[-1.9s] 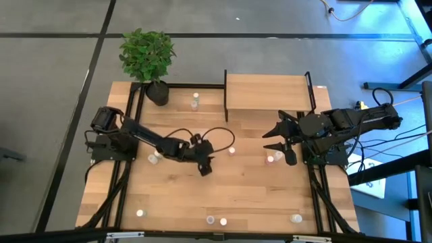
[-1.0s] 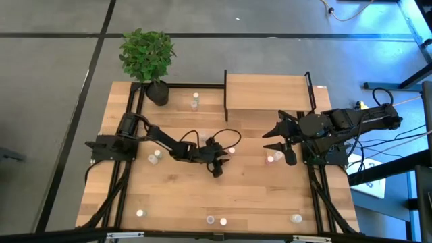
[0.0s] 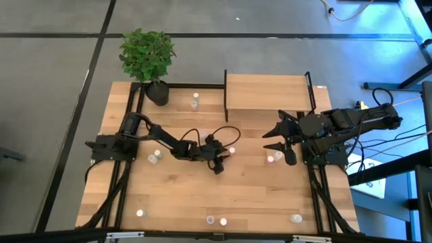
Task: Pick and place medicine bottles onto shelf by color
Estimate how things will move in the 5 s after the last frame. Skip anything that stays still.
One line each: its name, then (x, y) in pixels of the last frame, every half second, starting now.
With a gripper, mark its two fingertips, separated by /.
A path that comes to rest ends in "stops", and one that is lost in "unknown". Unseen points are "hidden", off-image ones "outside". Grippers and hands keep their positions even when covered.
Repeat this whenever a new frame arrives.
robot's left gripper: (227, 151)/(229, 156) (228, 150)/(229, 155) (229, 149)/(231, 154) (231, 151)/(233, 156) (232, 150)/(233, 156) (232, 153)/(233, 159) stops

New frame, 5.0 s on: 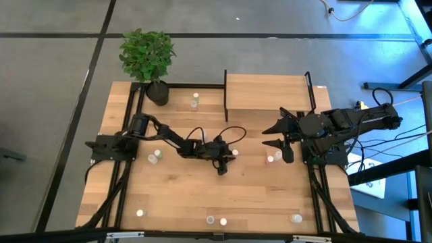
robot's right gripper: (262, 143)/(262, 134) (262, 143)/(262, 134) (262, 143)/(262, 134) (261, 156)/(260, 147) (250, 154)/(250, 146) (244, 155)/(244, 147) (241, 153)/(241, 145) (238, 151)/(238, 143) stops

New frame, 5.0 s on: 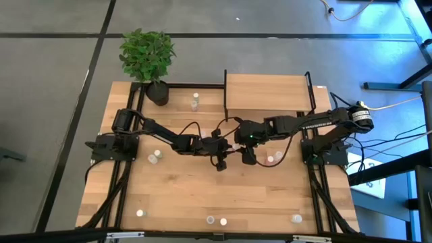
pink bottle with white cap: (235, 148) (235, 148) (235, 148) (235, 148) (235, 148) (236, 148) (241, 144) (254, 132) (272, 108) hidden hidden
robot's left gripper: (234, 149)/(234, 151) (234, 149)/(234, 151) (234, 148)/(234, 151) (234, 148)/(234, 151) (234, 147)/(235, 152) (232, 148)/(233, 153) (226, 141)/(227, 146) (222, 134)/(224, 140) (222, 132)/(223, 138) (222, 132)/(224, 138) (219, 113)/(223, 118)
robot's right gripper: (235, 151)/(236, 143) (234, 152)/(235, 144) (234, 150)/(234, 145) (234, 151)/(234, 146) (234, 151)/(234, 146) (234, 151)/(234, 146) (237, 148)/(238, 143) (250, 135)/(252, 131) (273, 101)/(277, 98) (286, 82)/(291, 80) (289, 76)/(294, 75)

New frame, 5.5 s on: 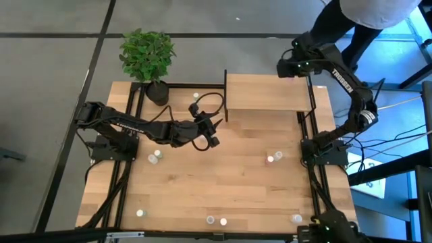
robot's left gripper: (219, 113)/(223, 119) (219, 113)/(223, 119) (219, 113)/(223, 119) (219, 113)/(223, 119) (219, 113)/(223, 119) (219, 115)/(222, 120) (211, 127)/(214, 132) (210, 133)/(213, 138) stops
robot's right gripper: (288, 75)/(293, 74) (288, 77)/(293, 77) (288, 76)/(293, 76) (287, 76)/(294, 76) (287, 70)/(294, 71) (286, 62)/(294, 61) (274, 79)/(279, 73) (284, 128)/(284, 120) (287, 153)/(287, 146) (282, 160)/(282, 153) (282, 162)/(281, 154)

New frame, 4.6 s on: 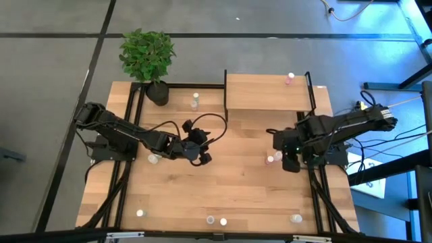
robot's left gripper: (211, 133)/(214, 138) (212, 133)/(215, 138) (212, 133)/(215, 138) (212, 133)/(215, 138) (213, 134)/(215, 140) (218, 153)/(218, 159) (218, 157)/(217, 163) stops

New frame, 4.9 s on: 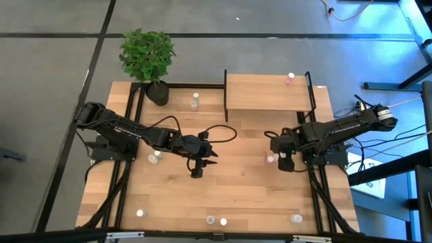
translucent white bottle: (278, 156) (278, 156) (278, 156) (277, 156) (277, 156) (277, 156) (277, 151) hidden hidden hidden (271, 81)
robot's left gripper: (218, 157)/(217, 163) (218, 157)/(217, 163) (218, 157)/(217, 163) (218, 157)/(217, 163) (218, 157)/(217, 163) (218, 157)/(217, 163) (222, 147)/(222, 153) (230, 131)/(232, 137) (233, 117)/(235, 123) (230, 111)/(232, 117) (226, 101)/(230, 106)
robot's right gripper: (278, 161)/(280, 148) (278, 162)/(279, 149) (277, 163)/(278, 151) (276, 160)/(277, 153) (276, 159)/(277, 154) (278, 159)/(279, 153) (276, 155)/(278, 148) (271, 135)/(274, 129) (265, 106)/(270, 102) (267, 84)/(272, 81) (268, 79)/(273, 77)

